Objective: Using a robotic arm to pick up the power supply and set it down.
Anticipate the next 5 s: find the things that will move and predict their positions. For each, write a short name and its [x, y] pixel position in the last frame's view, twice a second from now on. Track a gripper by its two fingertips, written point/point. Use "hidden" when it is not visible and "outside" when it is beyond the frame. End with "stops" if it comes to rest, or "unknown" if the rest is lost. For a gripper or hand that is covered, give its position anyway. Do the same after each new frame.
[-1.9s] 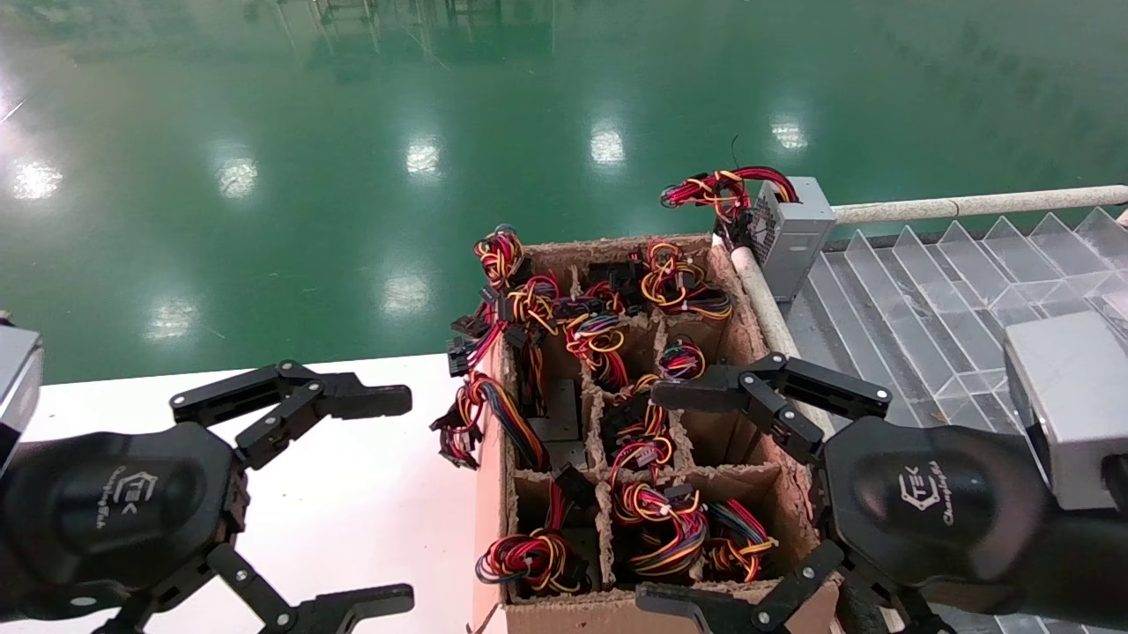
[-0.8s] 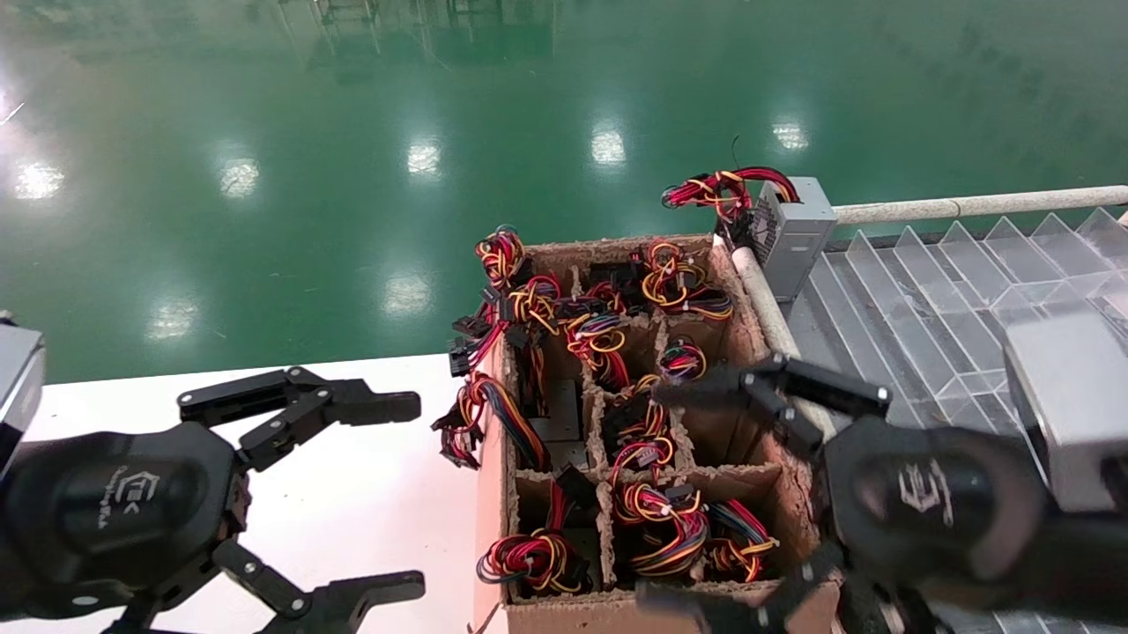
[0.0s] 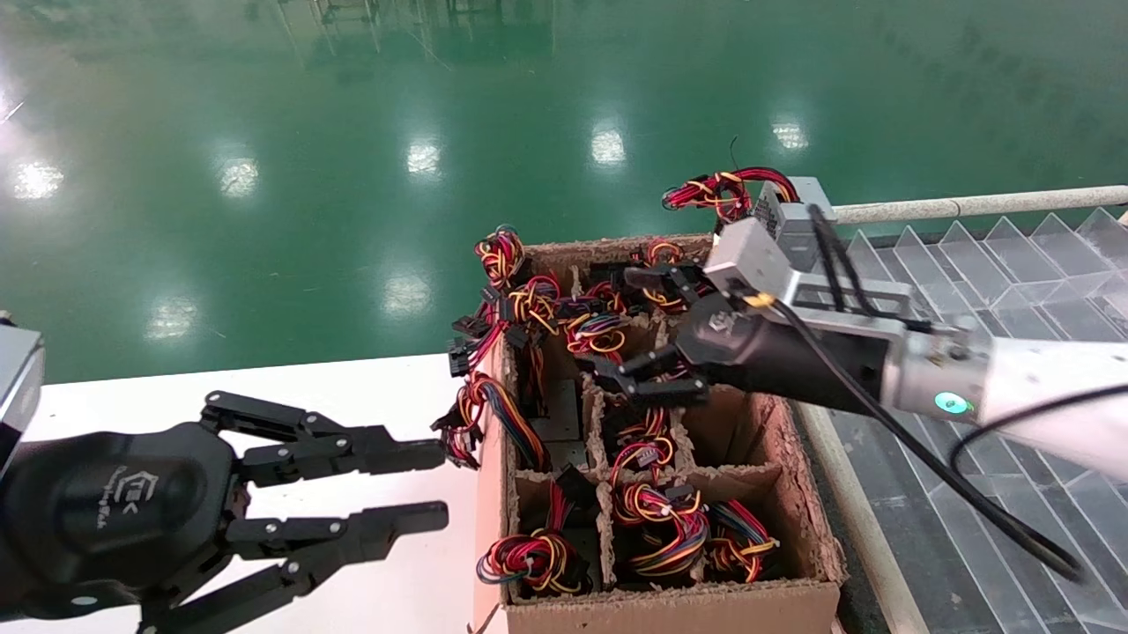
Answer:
gray power supply with colored cables: [610, 354] [610, 354] [610, 354] [610, 354] [610, 352] [617, 338] [634, 295] [663, 224] [758, 187] [860, 221] [867, 273]
robot's left gripper: [437, 532]/[437, 456] [442, 502]/[442, 482] stops
robot's right gripper: [586, 377]/[621, 308] [572, 363]/[603, 310] [569, 355]/[587, 324] [585, 352]/[591, 340] [587, 338]/[591, 329] [589, 304]/[591, 295] [611, 205]/[612, 194] [668, 63]/[669, 49] outside [915, 72]/[918, 59] [887, 139]/[890, 128]

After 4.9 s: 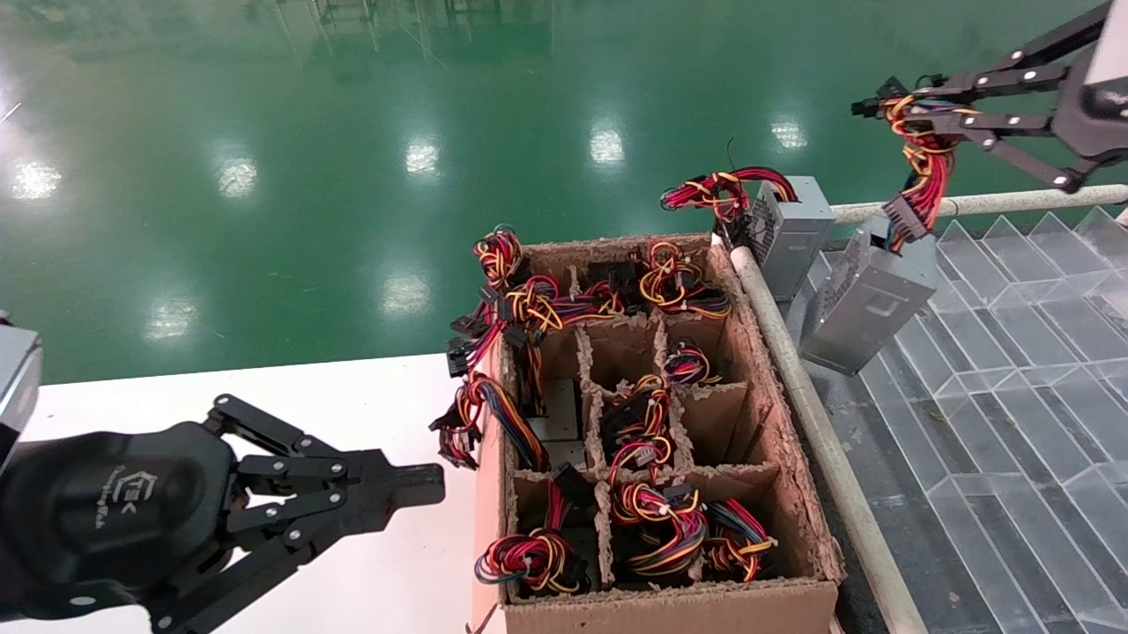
gray power supply with colored cables: [874, 275] [836, 266] [816, 262] [809, 263] [810, 267] [802, 266] stops
robot's left gripper: [442, 497]/[442, 488] [442, 497]/[442, 488] [442, 497]/[442, 488] [443, 497]/[442, 488] [443, 497]/[442, 488] [443, 497]/[442, 488] [443, 497]/[442, 488] [443, 497]/[442, 488] [442, 510]/[441, 475] [431, 550]/[432, 443] [412, 587]/[416, 417]
robot's right gripper: [902, 131]/[905, 120] [837, 151]/[839, 141] [823, 149]/[825, 140] [806, 168]/[807, 160] [804, 169]/[805, 160] [797, 162]/[801, 140] [771, 194]/[781, 137] [728, 264]/[749, 178] [692, 350]/[714, 250] [663, 489]/[677, 362] outside/[653, 473]

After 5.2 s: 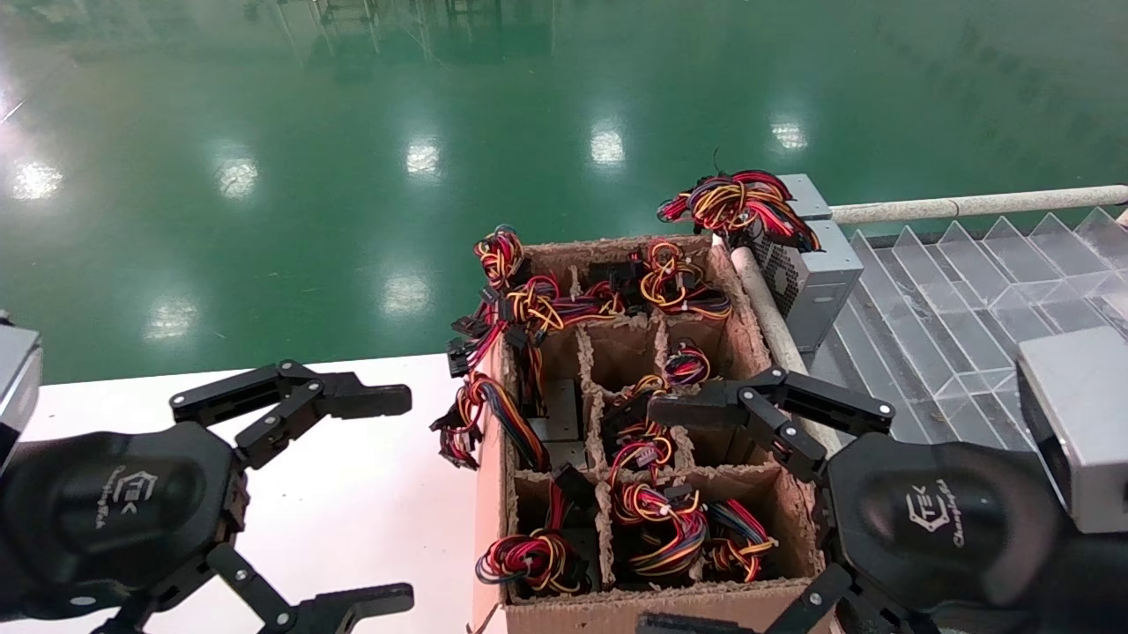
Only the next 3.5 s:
robot's right gripper: outside/[653, 473] [655, 628]/[656, 458] [655, 620]/[656, 453] stops

